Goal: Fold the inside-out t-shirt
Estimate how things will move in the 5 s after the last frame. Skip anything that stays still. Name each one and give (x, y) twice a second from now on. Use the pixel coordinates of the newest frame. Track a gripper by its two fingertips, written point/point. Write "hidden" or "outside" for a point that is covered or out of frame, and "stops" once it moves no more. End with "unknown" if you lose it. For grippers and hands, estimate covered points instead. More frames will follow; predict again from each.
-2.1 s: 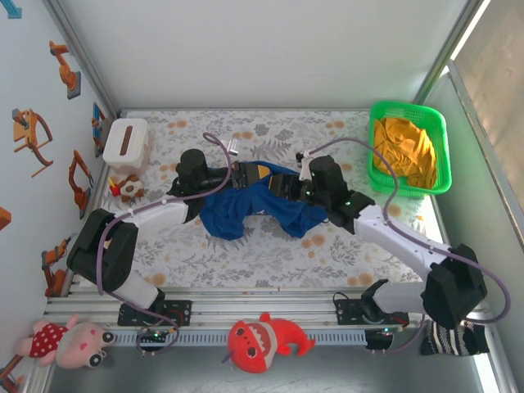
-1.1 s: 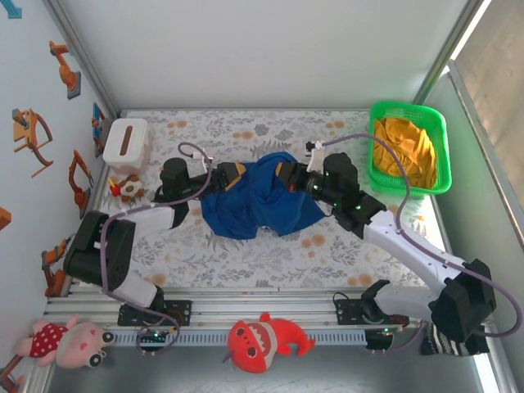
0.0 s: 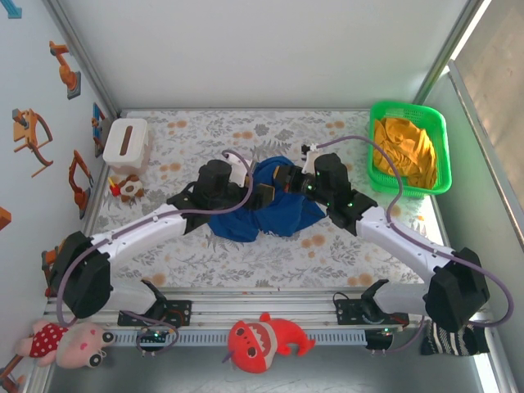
robot's left gripper: (254, 180)/(273, 190) (257, 172)/(257, 172) (260, 172)/(260, 172) (262, 175)/(262, 175) (247, 168)/(247, 168) (247, 173)/(253, 171) (258, 176)/(262, 178) (272, 176)/(276, 177) (277, 164)/(277, 164) (275, 149)/(275, 149) (269, 150)/(269, 150)
robot's right gripper: (275, 171)/(275, 171) (274, 171)/(283, 174) (284, 193)/(294, 195) (267, 182)/(281, 181) (277, 179)/(277, 179) (273, 171)/(273, 171) (282, 166)/(282, 166) (281, 165)/(281, 165) (291, 180)/(301, 183) (290, 192)/(300, 195) (268, 171)/(286, 171)

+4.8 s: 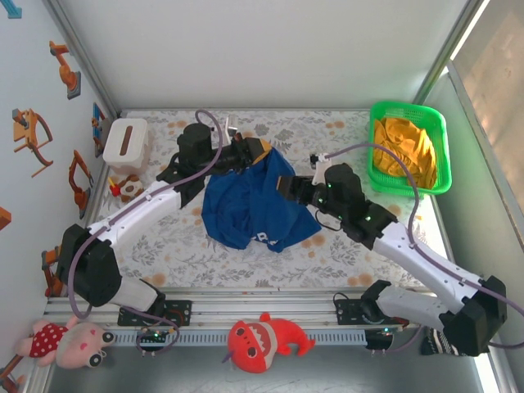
robot's left gripper: (270, 148)/(270, 148) (268, 151)/(268, 151) (248, 151)/(254, 142) (247, 187)/(260, 186) (254, 182)/(271, 188) (261, 162)/(261, 162) (266, 164)/(266, 164) (268, 160)/(268, 160) (267, 160)/(267, 160) (251, 158)/(256, 153) (260, 186)/(270, 185)
robot's right gripper: (280, 179)/(296, 180) (275, 167)/(279, 167) (283, 176)/(283, 176) (283, 180)/(283, 180) (283, 178)/(283, 178) (299, 175)/(299, 175) (299, 176)/(308, 179) (292, 191)/(303, 191) (288, 179)/(289, 179) (302, 165)/(302, 165) (303, 173)/(303, 173)

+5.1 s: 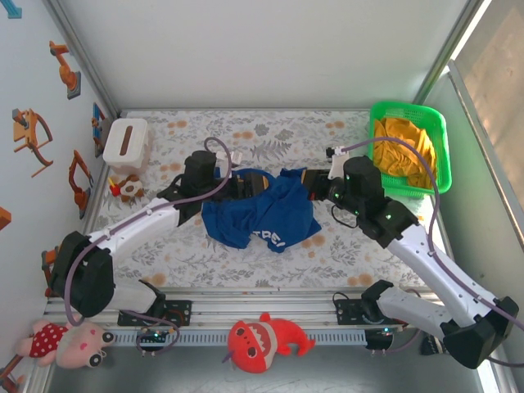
blue t-shirt: (261, 207) (261, 207) (261, 207) (262, 205) (264, 206) (264, 206) (264, 206) (264, 203) (261, 156) (266, 143) (274, 156)
robot's left gripper: (255, 186)/(267, 185) (267, 182)/(279, 184) (280, 170)/(284, 170) (270, 139)/(270, 139) (259, 161)/(266, 158) (217, 214)/(228, 206) (222, 220)/(234, 213) (231, 222)/(231, 222) (193, 145)/(193, 145) (153, 100)/(153, 100) (155, 90)/(155, 90)
robot's right gripper: (304, 173)/(304, 173) (303, 174)/(303, 174) (303, 174)/(303, 174) (328, 164)/(328, 164) (336, 176)/(336, 176) (336, 179)/(336, 179) (336, 179)/(336, 179) (336, 178)/(336, 178) (368, 124)/(368, 124) (395, 98)/(395, 98) (414, 91)/(414, 91)

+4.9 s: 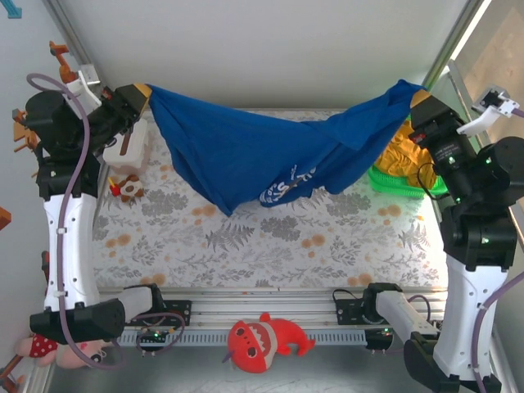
blue t-shirt: (273, 151) (274, 177) (274, 204) (274, 220) (269, 214) (259, 200) (258, 196) (258, 196) (258, 193) stops
robot's left gripper: (150, 90)/(150, 90) (182, 125)/(184, 119) (217, 175)/(227, 167) (222, 224)/(238, 222) (224, 205)/(224, 205) (172, 126)/(182, 119) (193, 194)/(206, 186) (196, 222)/(209, 217) (199, 206)/(199, 206) (171, 181)/(181, 173) (179, 213)/(194, 207)
robot's right gripper: (417, 92)/(417, 92) (365, 116)/(365, 116) (346, 128)/(354, 134) (338, 198)/(347, 204) (341, 198)/(349, 203) (330, 195)/(338, 200) (325, 214)/(335, 218) (309, 229)/(321, 233) (319, 219)/(319, 219) (332, 199)/(332, 199) (334, 206)/(334, 206)

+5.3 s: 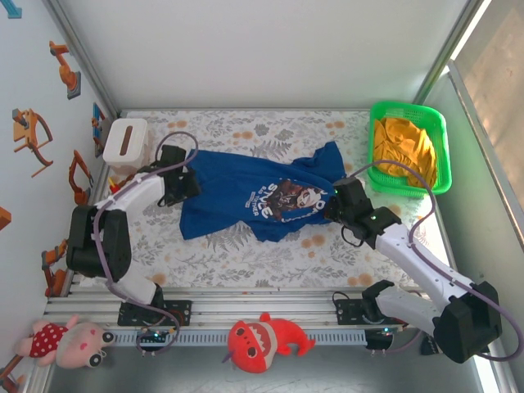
blue t-shirt: (260, 193) (260, 193) (262, 193) (264, 190) (266, 187) (272, 185) (270, 192) stops
robot's left gripper: (178, 197)/(193, 191) (186, 192)/(202, 189) (191, 191)/(191, 191) (176, 145)/(176, 145) (177, 138)/(177, 138) (183, 141)/(189, 133) (177, 188)/(189, 176) (185, 211)/(199, 202) (196, 205)/(196, 205) (187, 170)/(187, 170) (181, 173)/(181, 173)
robot's right gripper: (334, 206)/(334, 206) (334, 206)/(334, 206) (336, 203)/(336, 203) (351, 173)/(351, 173) (359, 172)/(359, 172) (341, 151)/(351, 155) (328, 210)/(340, 213) (319, 226)/(331, 229) (325, 220)/(338, 223) (323, 216)/(339, 220) (314, 226)/(328, 229)

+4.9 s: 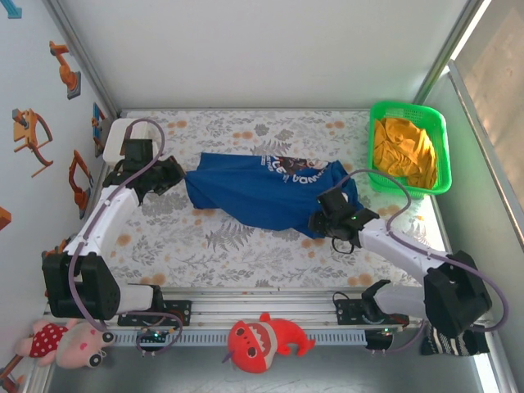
blue t-shirt: (273, 192) (273, 192) (270, 172) (298, 188) (323, 204) (322, 207) (321, 209) (321, 209) (321, 209) (311, 190) (292, 153)
robot's left gripper: (182, 173)/(182, 173) (178, 172)/(178, 172) (153, 124)/(153, 124) (134, 82)/(134, 82) (203, 164)/(212, 158) (263, 203)/(276, 202) (274, 205)/(287, 205) (285, 205)/(290, 205) (287, 208)/(292, 207) (279, 189)/(279, 189) (196, 85)/(196, 85)
robot's right gripper: (315, 223)/(330, 226) (318, 227)/(318, 227) (343, 156)/(343, 156) (365, 125)/(365, 125) (358, 156)/(358, 156) (362, 179)/(362, 179) (362, 183)/(362, 183) (362, 183)/(362, 183) (362, 183)/(362, 183) (365, 175)/(365, 175) (363, 110)/(363, 110)

